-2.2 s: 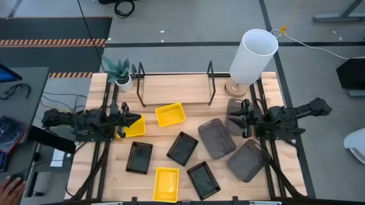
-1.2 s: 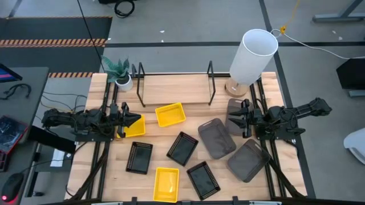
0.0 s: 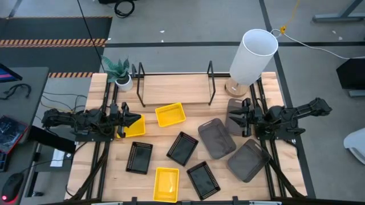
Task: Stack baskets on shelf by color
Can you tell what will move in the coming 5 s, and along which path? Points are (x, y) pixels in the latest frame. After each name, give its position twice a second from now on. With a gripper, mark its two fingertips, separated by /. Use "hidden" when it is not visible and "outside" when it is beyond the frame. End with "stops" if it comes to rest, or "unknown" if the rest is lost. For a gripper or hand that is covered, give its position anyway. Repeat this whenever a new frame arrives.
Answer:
translucent gray basket: (249, 161) (249, 161) (249, 161) (249, 161) (249, 161) (249, 161) (249, 161) (249, 162) (250, 163) (247, 155) (241, 137)
robot's right gripper: (229, 116)/(229, 111) (233, 110)/(232, 107) (225, 132)/(223, 129) (218, 153)/(220, 150) (226, 171)/(229, 168) (232, 174)/(237, 167) (233, 174)/(237, 169) (232, 174)/(235, 171) (234, 176)/(234, 176) (236, 178)/(236, 178) (236, 159)/(236, 159)

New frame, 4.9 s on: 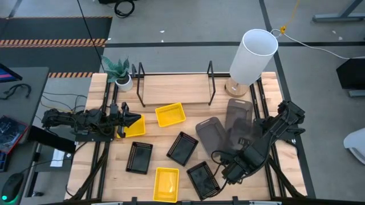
translucent gray basket: (242, 140) (238, 128) (242, 115) (244, 118) (243, 120) stops
translucent gray basket: (214, 137) (214, 137) (214, 137) (214, 137) (214, 137) (214, 137) (214, 137) (214, 137) (214, 137) (218, 131) (220, 125)
robot's right gripper: (237, 161)/(237, 161) (237, 147)/(237, 147) (240, 131)/(240, 131) (241, 135)/(241, 134) (243, 141)/(245, 136) (224, 153)/(224, 148) (218, 157)/(218, 150) (218, 159)/(217, 152) (219, 157)/(218, 153) (221, 151)/(221, 151) (219, 146)/(219, 146)

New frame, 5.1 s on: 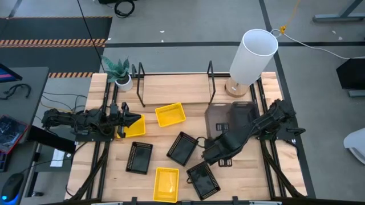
translucent gray basket: (221, 124) (245, 114) (249, 118) (246, 124) stops
robot's right gripper: (221, 144)/(221, 144) (241, 133)/(241, 133) (245, 138)/(245, 138) (245, 144)/(246, 140) (225, 152)/(225, 148) (199, 160)/(198, 154) (192, 145)/(193, 139) (190, 139)/(192, 135) (190, 141)/(192, 137) (192, 136)/(192, 136) (192, 130)/(192, 130)

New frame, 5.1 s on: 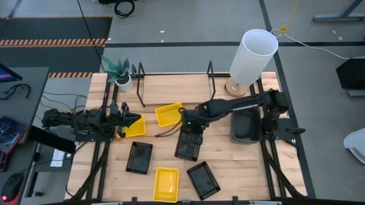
black slotted basket: (189, 144) (199, 177) (206, 178) (207, 180) (207, 181) (208, 182) (206, 173) (204, 156) (204, 150) stops
black slotted basket: (204, 181) (204, 181) (204, 181) (205, 181) (207, 182) (208, 182) (206, 174) (204, 157) (204, 151) stops
robot's right gripper: (193, 132)/(193, 132) (196, 159)/(196, 159) (203, 159)/(203, 159) (202, 164)/(202, 164) (205, 169)/(203, 166) (198, 172)/(195, 164) (201, 164)/(199, 156) (205, 142)/(203, 134) (203, 132)/(202, 124) (200, 129)/(200, 120) (210, 141)/(209, 132)

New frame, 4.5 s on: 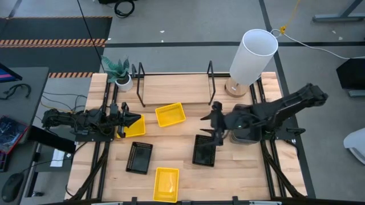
black slotted basket: (139, 158) (139, 158) (139, 158) (139, 158) (139, 158) (139, 158) (139, 158) (139, 157) (139, 156) (149, 155) (175, 152)
robot's left gripper: (141, 116)/(141, 117) (140, 116)/(140, 117) (145, 138)/(145, 139) (145, 162)/(145, 163) (146, 156)/(146, 159) (142, 172)/(142, 174) (144, 168)/(144, 172) (141, 171)/(140, 180) (143, 174)/(143, 174) (149, 164)/(149, 164) (190, 158)/(190, 159)
robot's right gripper: (200, 129)/(200, 120) (210, 141)/(209, 132) (213, 139)/(213, 129) (213, 139)/(213, 129) (213, 139)/(212, 129) (213, 139)/(212, 129) (213, 139)/(212, 129) (212, 137)/(211, 127) (212, 137)/(211, 127) (214, 137)/(214, 127) (219, 134)/(219, 124)

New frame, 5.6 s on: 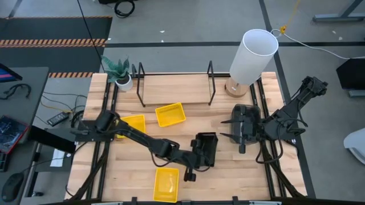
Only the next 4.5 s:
black slotted basket: (204, 150) (198, 148) (195, 147) (195, 145) (195, 141) (194, 120) (195, 92) (198, 86) (200, 89) (200, 90)
black slotted basket: (204, 151) (198, 148) (195, 147) (195, 145) (195, 141) (194, 120) (195, 92) (198, 87) (200, 89) (200, 91)
black slotted basket: (206, 148) (199, 147) (195, 146) (195, 145) (195, 140) (194, 119) (195, 91) (198, 85) (200, 88) (200, 89)
robot's left gripper: (207, 164)/(207, 164) (196, 160)/(196, 160) (198, 158)/(197, 165) (197, 157)/(195, 166) (194, 155)/(194, 156) (198, 132)/(198, 133) (195, 100)/(195, 100) (199, 97)/(199, 98) (202, 99)/(203, 100) (203, 97)/(204, 102)

